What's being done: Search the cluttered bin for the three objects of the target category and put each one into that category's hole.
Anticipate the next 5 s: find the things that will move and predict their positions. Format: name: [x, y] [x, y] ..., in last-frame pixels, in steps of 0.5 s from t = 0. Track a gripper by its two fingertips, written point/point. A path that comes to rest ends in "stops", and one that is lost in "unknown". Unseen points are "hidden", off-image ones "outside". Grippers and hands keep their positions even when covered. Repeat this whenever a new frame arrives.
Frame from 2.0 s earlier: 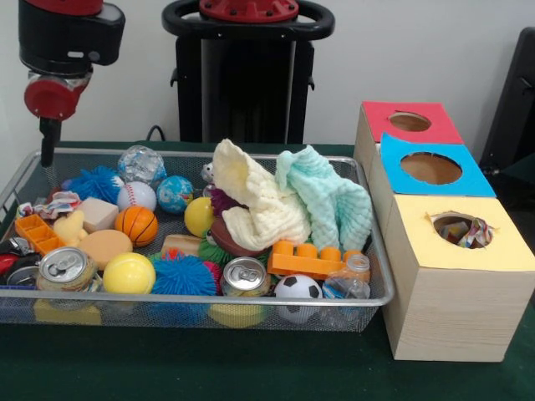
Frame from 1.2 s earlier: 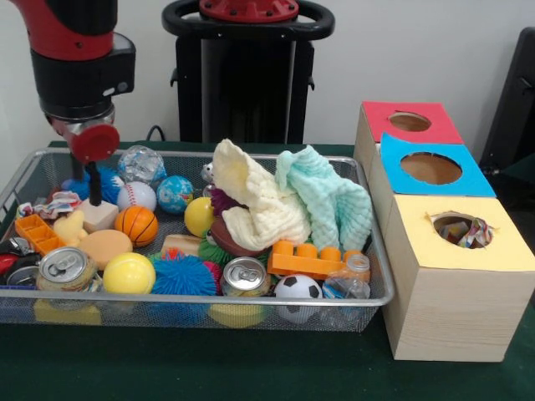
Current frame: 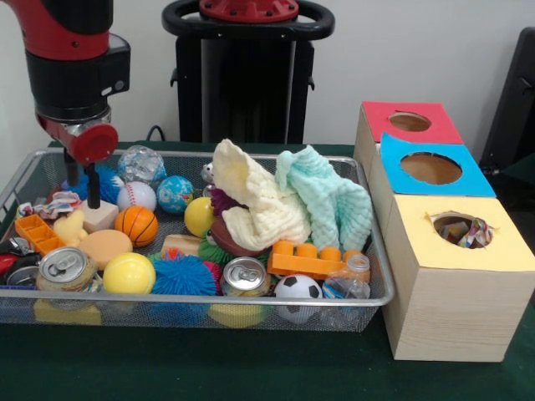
gripper: [91, 203]/[74, 187] [72, 205]/[57, 189] [71, 218]/[56, 202] [83, 245]/[68, 229] [84, 246]/[69, 230] [59, 230]/[44, 214] [61, 220]/[47, 204] [84, 221]/[69, 206] [92, 217]/[77, 203] [95, 212]/[80, 198] [86, 212]/[72, 199]

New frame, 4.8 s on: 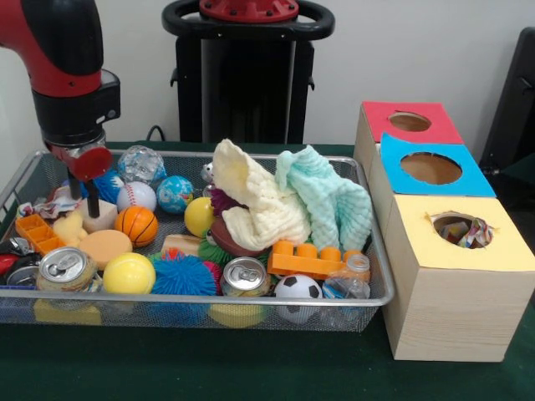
gripper: [92, 212]/[78, 199] [82, 211]/[69, 198] [81, 210]/[67, 197] [72, 197]/[58, 184] [57, 190]/[44, 176] [76, 201]/[63, 187] [81, 203]/[69, 190] [71, 199]/[59, 185] [60, 194]/[49, 180] [68, 206]/[58, 192] [65, 207]/[56, 193]

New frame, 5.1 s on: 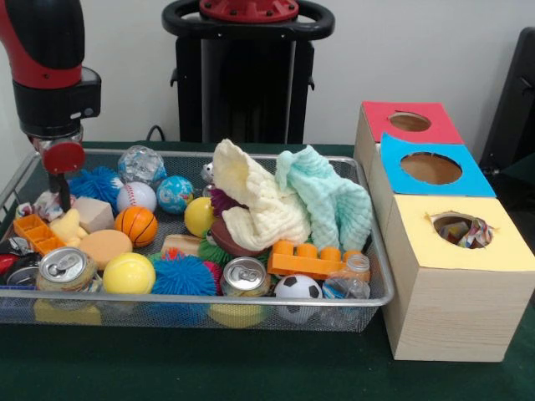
polka-dot tissue paper: [48, 205] [49, 205] [49, 205] [52, 207] [52, 194] [58, 160] [61, 142] [117, 102] [204, 83] [361, 77] hidden
gripper: [65, 207]/[55, 193] [60, 206]/[54, 197] [56, 207]/[56, 207] [67, 215]/[67, 215] [66, 186]/[66, 186] [57, 133]/[57, 133] [61, 88]/[61, 88] [117, 27]/[117, 27] outside outside outside

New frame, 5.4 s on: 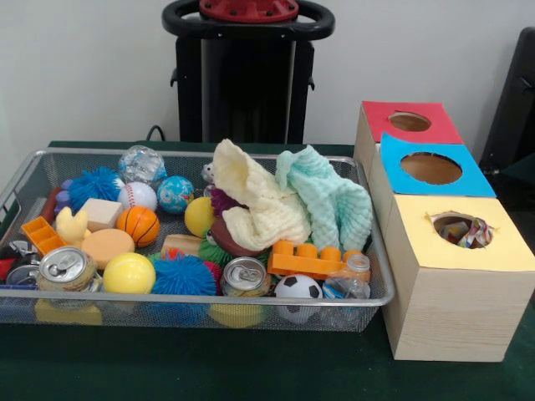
polka-dot tissue paper: hidden hidden [527, 107] [514, 140] [491, 160] [478, 176] [464, 178] [440, 173] [427, 150] [460, 133] [503, 133]
gripper: outside outside outside outside [508, 78]/[508, 78] [493, 99]/[493, 99] [479, 112]/[479, 112] [450, 110]/[450, 110] [433, 87]/[433, 87] [469, 65]/[469, 65] [516, 69]/[516, 69]

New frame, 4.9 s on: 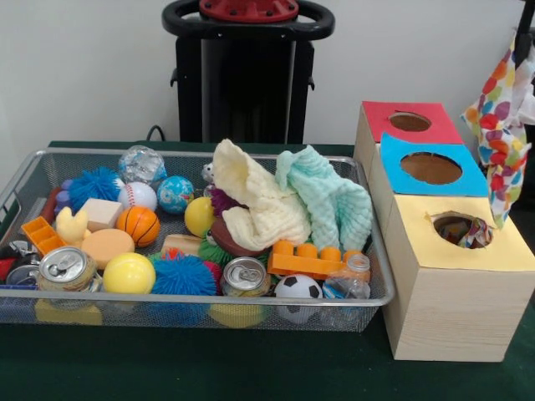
polka-dot tissue paper: [504, 131] [489, 153] [476, 165] [462, 170] [467, 168] [473, 166] [468, 163] [468, 160] [465, 149] [460, 144] [455, 145]
gripper: [515, 67]/[515, 67] [501, 96]/[501, 96] [484, 107]/[484, 107] [473, 107]/[473, 107] [477, 107]/[477, 107] [487, 104]/[487, 104] [474, 102]/[474, 102] [473, 98]/[473, 98] [473, 85]/[473, 85] [467, 82]/[467, 82] [462, 84]/[462, 84]

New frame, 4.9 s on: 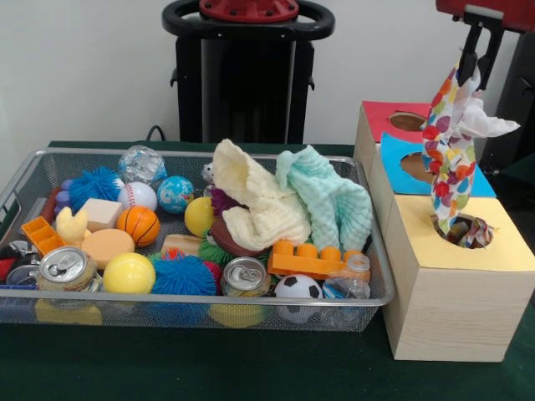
polka-dot tissue paper: [455, 145] [455, 145] [449, 150] [448, 157] [449, 163] [457, 167] [464, 175] [462, 186] [459, 192] [458, 198] [459, 208]
gripper: [462, 84]/[462, 84] [462, 84]/[462, 84] [456, 90]/[456, 90] [449, 102]/[449, 102] [456, 108]/[456, 108] [477, 119]/[477, 119] [489, 140]/[489, 140] [487, 160]/[487, 160] [476, 169]/[476, 169] [478, 190]/[478, 190] [468, 210]/[468, 210]

